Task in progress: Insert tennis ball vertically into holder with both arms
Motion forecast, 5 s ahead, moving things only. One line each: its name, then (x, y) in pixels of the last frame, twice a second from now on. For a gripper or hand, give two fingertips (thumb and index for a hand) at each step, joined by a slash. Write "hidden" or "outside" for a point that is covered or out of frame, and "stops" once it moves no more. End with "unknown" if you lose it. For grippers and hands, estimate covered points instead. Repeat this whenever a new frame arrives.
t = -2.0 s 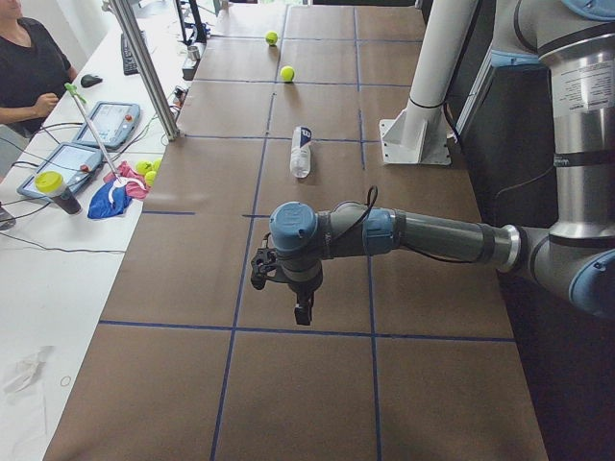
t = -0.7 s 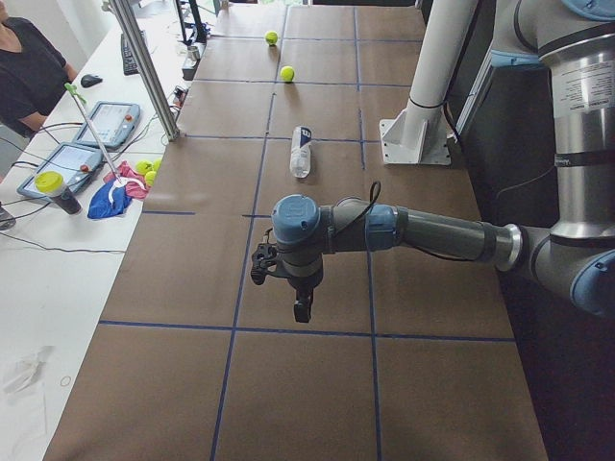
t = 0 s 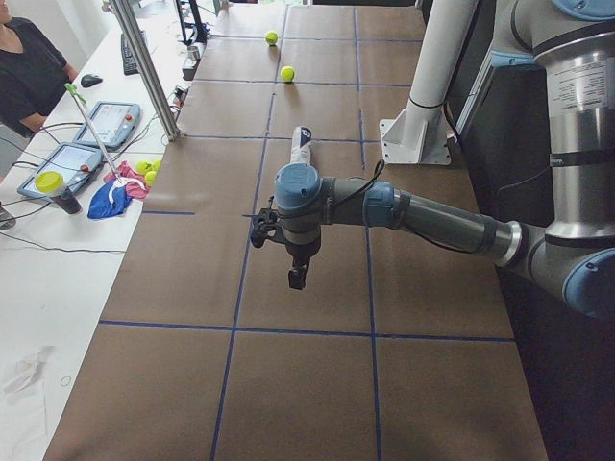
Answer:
robot's left gripper: (301, 286)/(310, 254) (287, 232)/(302, 206) (281, 165)/(300, 146) (295, 129)/(316, 118) (289, 120)/(311, 113) (282, 120)/(305, 119) (288, 127)/(310, 129) (293, 130)/(314, 133) (291, 132)/(311, 136) (291, 137)/(312, 140) (290, 139)/(311, 142)

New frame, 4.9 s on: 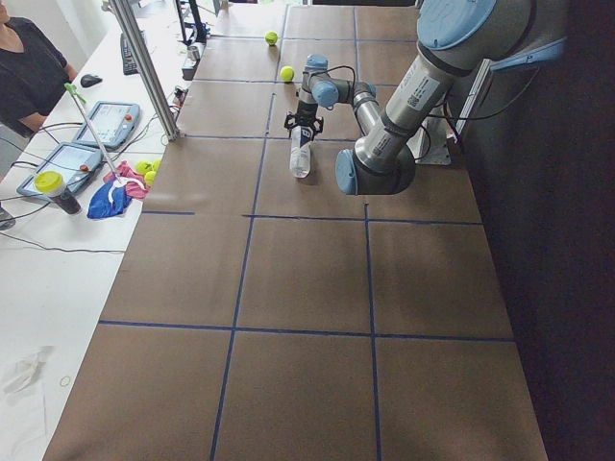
clear tennis ball can: (301, 152) (299, 152) (297, 144) (295, 137) (291, 122) (285, 101) (283, 98) (284, 107) (285, 109) stops
robot's left gripper: (290, 139)/(311, 142) (290, 140)/(310, 143) (291, 141)/(308, 143) (289, 129)/(305, 132) (275, 89)/(291, 89) (268, 73)/(283, 68) (272, 86)/(286, 79) (273, 98)/(287, 90) stops
robot's right gripper: outside outside outside outside outside outside outside (286, 0)/outside (284, 21)/(284, 17) (287, 54)/(287, 45) (289, 71)/(288, 59)

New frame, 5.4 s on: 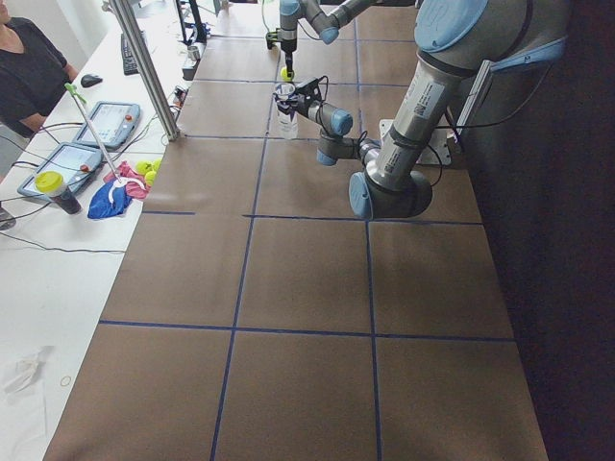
yellow tennis ball: (287, 74) (285, 73) (284, 73) (280, 61) (285, 65) (291, 70) (292, 77) (295, 101) (297, 122) (298, 127) (299, 131)
robot's left gripper: (276, 99)/(290, 91) (276, 99)/(290, 91) (279, 99)/(292, 91) (284, 101)/(297, 92) (284, 103)/(298, 94) stops
robot's right gripper: (291, 78)/(289, 67) (291, 80)/(289, 70) (286, 78)/(284, 70) (284, 68)/(283, 62) (287, 62)/(288, 60) (294, 78)/(295, 74) (296, 86)/(297, 82) (295, 89)/(296, 84) (294, 89)/(295, 83) (284, 73)/(287, 66) (272, 46)/(273, 37)

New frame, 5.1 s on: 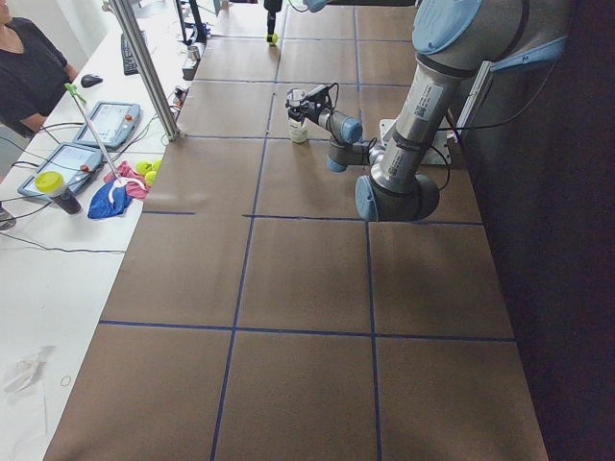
yellow tennis ball: (272, 38) (272, 38) (272, 38) (272, 38) (270, 37) (269, 37) (272, 42) (275, 47) (279, 54) (285, 68) (291, 82)
hand on the right: outside outside outside outside outside (67, 76)/(73, 80) (47, 55)/(50, 55) (23, 31)/(24, 26) (4, 11)/(2, 3) stops
robot's right gripper: (270, 41)/(270, 32) (267, 34)/(264, 23) (268, 38)/(264, 28) (271, 39)/(267, 28) (274, 44)/(269, 32) (272, 43)/(269, 35) (262, 34)/(258, 27) (267, 42)/(265, 38) (277, 56)/(279, 55) (287, 77)/(290, 75) (295, 81)/(297, 80)

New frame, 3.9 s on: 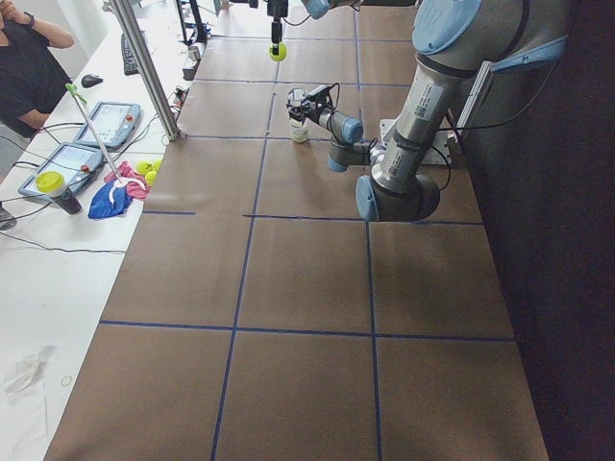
yellow tennis ball: (278, 52) (284, 66) (290, 79) (297, 93) (297, 102) (298, 111) (298, 117) stops
robot's left gripper: (287, 105)/(302, 96) (287, 105)/(302, 96) (287, 105)/(302, 96) (287, 105)/(302, 95) (288, 104)/(303, 95) (287, 102)/(304, 91) (287, 88)/(304, 77) (277, 83)/(295, 71) (250, 113)/(267, 99) (232, 177)/(247, 160) (213, 233)/(226, 212)
robot's right gripper: (276, 55)/(277, 54) (285, 74)/(288, 72) (294, 81)/(296, 80) (297, 82)/(300, 80) (296, 81)/(299, 79) (284, 66)/(288, 64) (268, 35)/(274, 34) (268, 23)/(273, 20) (270, 12)/(273, 7) (278, 2)/outside (285, 2)/outside

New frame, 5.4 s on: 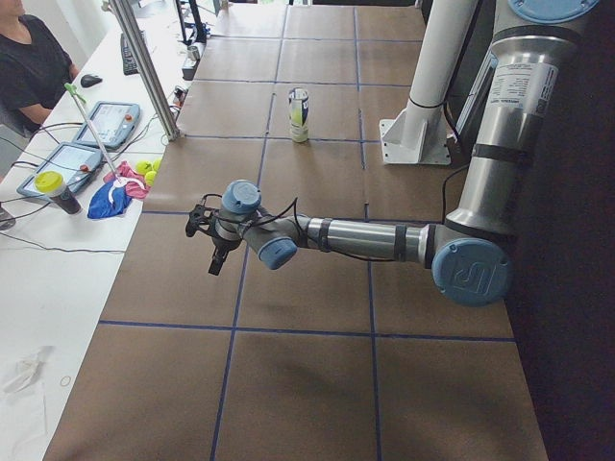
robot's left gripper: (215, 270)/(225, 244) (223, 287)/(231, 257) (236, 295)/(243, 263) (263, 314)/(265, 279) (273, 318)/(274, 283) (272, 321)/(276, 287) (282, 334)/(287, 300) (296, 335)/(300, 300) (303, 337)/(305, 302) stops
robot's right gripper: (292, 5)/outside (301, 8)/(301, 0) (303, 9)/(302, 2) (304, 9)/(303, 2) (309, 2)/outside outside outside outside (310, 0)/outside (311, 1)/outside (315, 2)/outside

